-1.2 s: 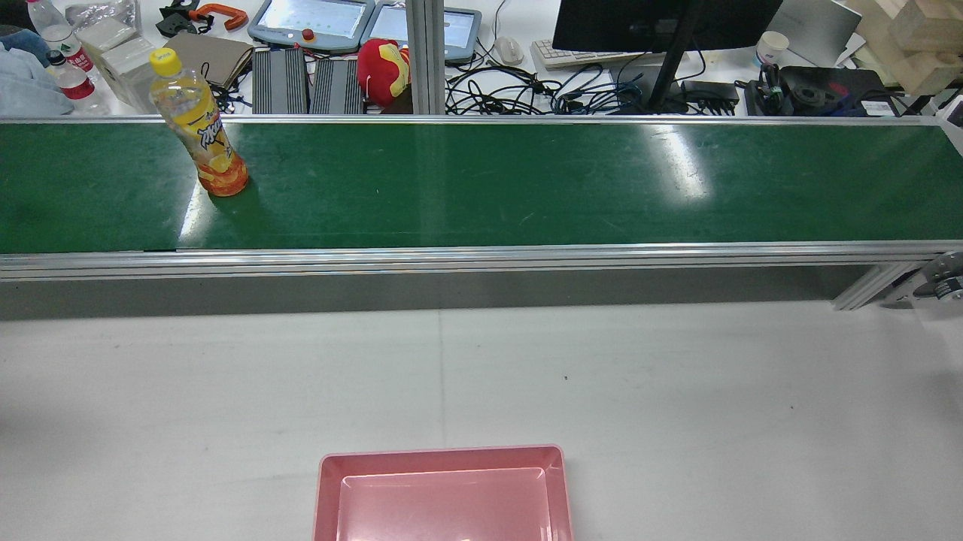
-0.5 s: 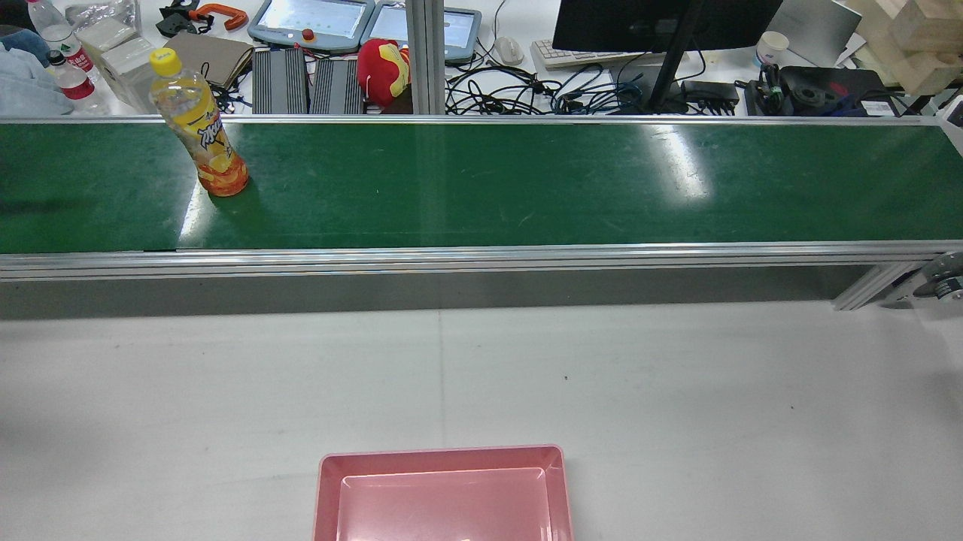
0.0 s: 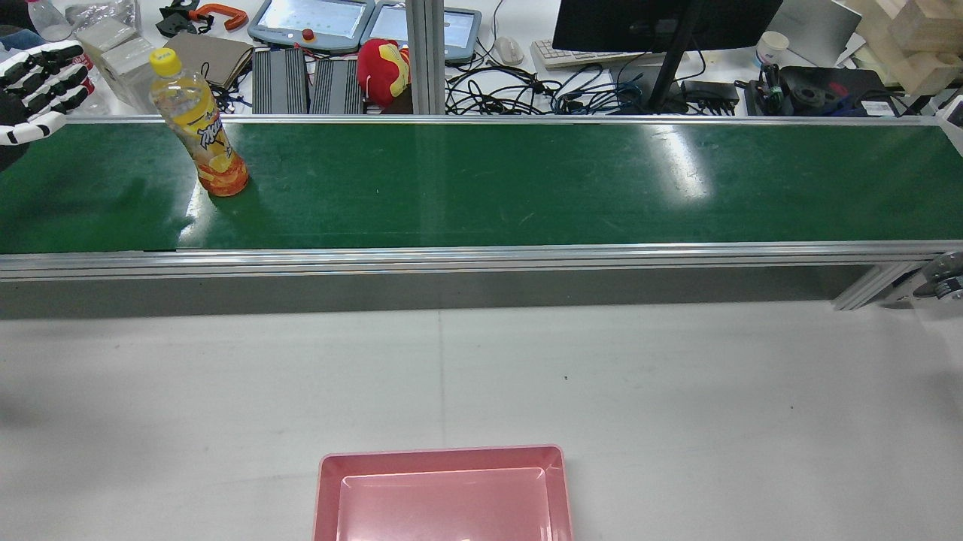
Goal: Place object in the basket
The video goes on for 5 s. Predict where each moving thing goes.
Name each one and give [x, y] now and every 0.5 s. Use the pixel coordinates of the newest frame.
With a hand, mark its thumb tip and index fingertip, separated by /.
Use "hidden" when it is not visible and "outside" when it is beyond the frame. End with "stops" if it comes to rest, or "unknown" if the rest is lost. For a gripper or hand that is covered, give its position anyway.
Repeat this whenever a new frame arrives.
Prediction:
orange drink bottle with yellow cap: [200, 126] [200, 126] [200, 126] [200, 126] [197, 129] [205, 139] [257, 216] [365, 413] [391, 513] [400, 535] [412, 539]
five-fingered robot hand: [47, 132]/[83, 48] [103, 156]/[127, 46] [160, 180]/[171, 45] [208, 181]/[209, 46] [215, 140]/[225, 75] [216, 144]/[240, 114] [271, 234]/[301, 194] [378, 455]/[420, 398] [378, 539]/[449, 506] [382, 539]/[479, 470] [390, 539]/[506, 465]

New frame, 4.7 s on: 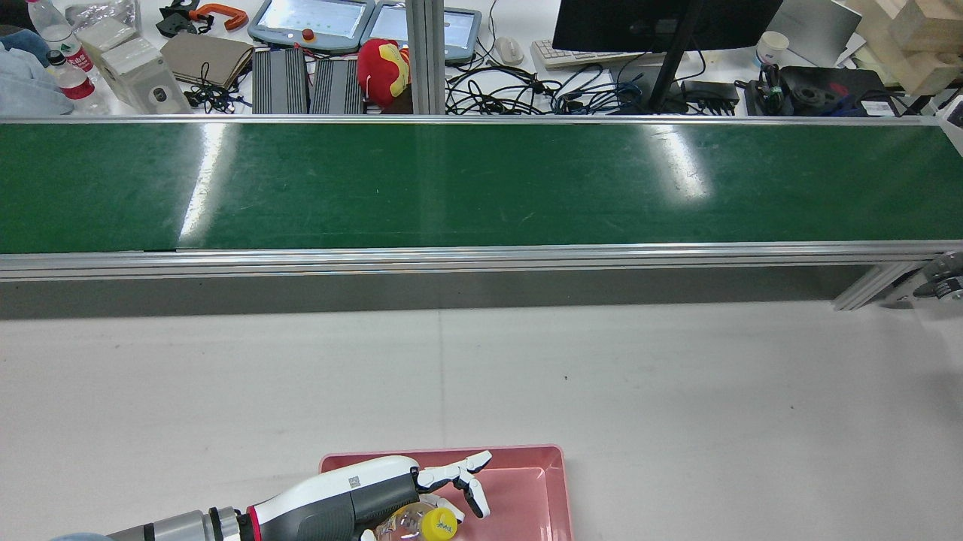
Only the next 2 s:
orange drink bottle with yellow cap: [403, 539] [417, 539] [422, 529] [428, 529] [432, 529]
five-fingered robot hand: [385, 539]/[491, 455] [393, 539]/[513, 469] [396, 539]/[513, 447] [397, 539]/[511, 438] [397, 539]/[510, 431]

